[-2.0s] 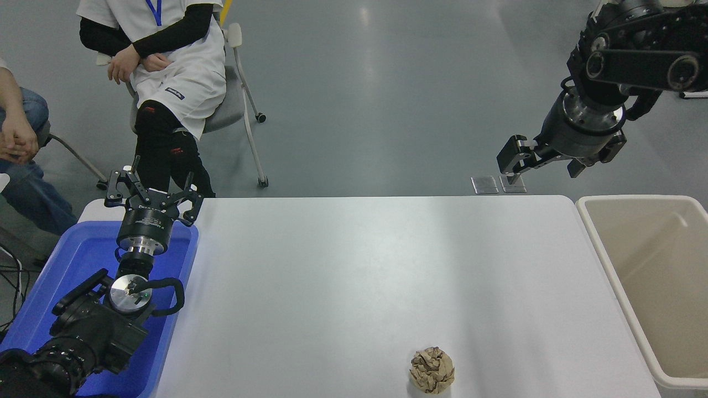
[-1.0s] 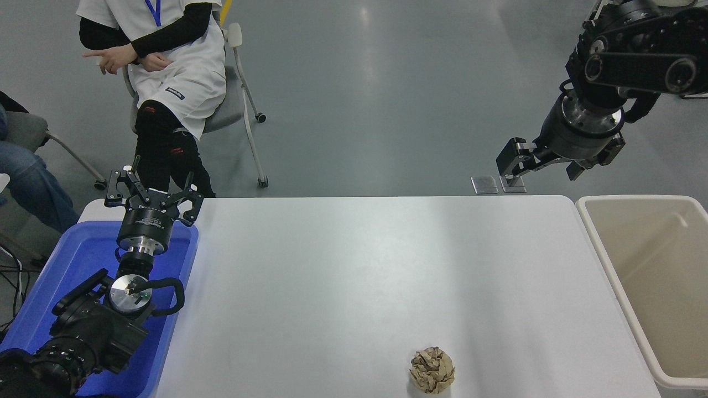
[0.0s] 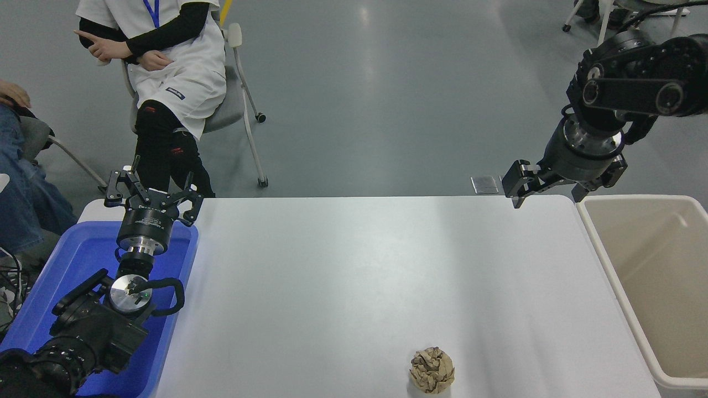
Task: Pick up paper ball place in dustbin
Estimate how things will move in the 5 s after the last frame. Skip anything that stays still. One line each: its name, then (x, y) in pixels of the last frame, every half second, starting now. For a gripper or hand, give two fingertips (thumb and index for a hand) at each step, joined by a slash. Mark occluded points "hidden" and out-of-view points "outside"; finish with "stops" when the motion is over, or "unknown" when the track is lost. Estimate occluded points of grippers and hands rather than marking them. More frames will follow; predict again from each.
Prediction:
crumpled brown paper ball: (431, 370) (431, 370) (431, 370) (431, 370) (431, 370) (431, 370) (431, 370) (431, 370) (427, 374) (432, 380) (436, 391)
right hand: (93, 46)/(74, 31) (92, 48)/(73, 32) (93, 48)/(75, 33) (94, 49)/(79, 42) (97, 52)/(91, 61) (99, 53)/(91, 67) (97, 52)/(77, 48) (100, 54)/(94, 70) (97, 53)/(81, 59) stops
robot's right gripper: (519, 203)/(575, 198) (508, 221)/(561, 218) (493, 268)/(543, 265) (460, 312)/(507, 309) (444, 347)/(487, 345) (441, 346)/(486, 349) (423, 352)/(468, 356) (408, 359)/(452, 363) (409, 363)/(453, 363) (414, 371)/(457, 368) (436, 390)/(436, 390)

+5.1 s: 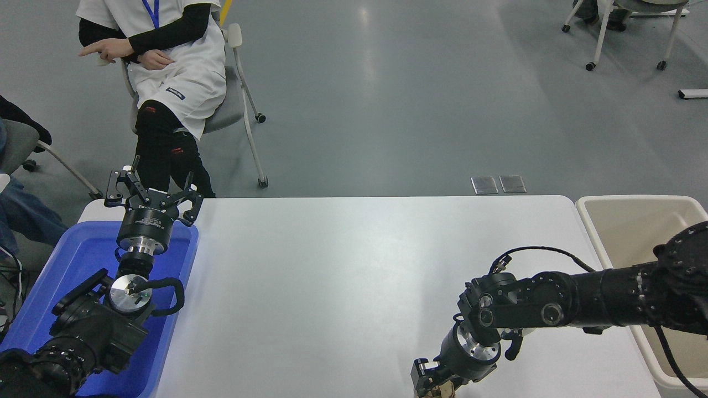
crumpled brown paper ball: (437, 392) (441, 386) (476, 350) (515, 270) (557, 212) (608, 200) (677, 204) hidden hidden hidden hidden
right hand: (97, 53)/(79, 54) (97, 53)/(79, 54) (99, 54)/(90, 68) (100, 54)/(91, 68) (100, 54)/(90, 67) (97, 51)/(90, 65) (122, 51)/(122, 65) (142, 51)/(143, 65) (141, 51)/(142, 65) (141, 50)/(142, 63) (146, 24)/(141, 14)
robot's right gripper: (437, 392)/(437, 392) (443, 384)/(443, 384) (476, 349)/(476, 349) (517, 258)/(517, 258) (556, 205)/(556, 205) (595, 192)/(595, 192) (697, 195)/(697, 195) outside outside outside outside

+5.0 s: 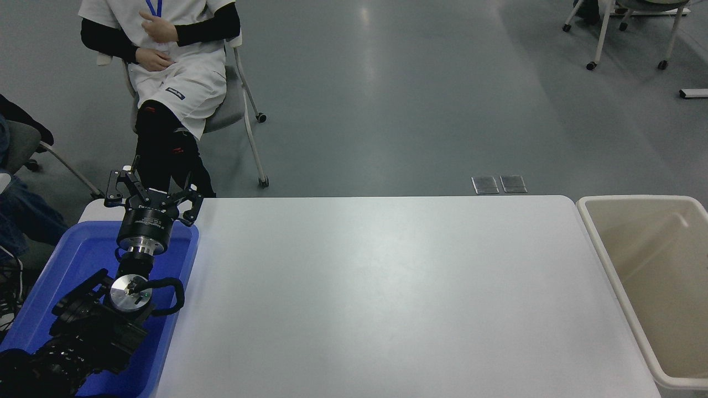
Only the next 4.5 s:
crumpled brown paper ball: hidden (685, 253) (687, 236) (703, 248) (705, 268) (695, 291) hidden hidden hidden hidden
right hand: (146, 23)/(140, 13) (149, 52)/(148, 61) (149, 52)/(148, 62) (149, 52)/(148, 62) (148, 51)/(147, 61) outside outside outside outside (158, 1)/(153, 7)
robot's right gripper: outside (697, 258)/(697, 258) (701, 234)/(701, 234) outside outside outside outside (699, 199)/(679, 240) (652, 147)/(614, 181) (608, 144)/(563, 170)

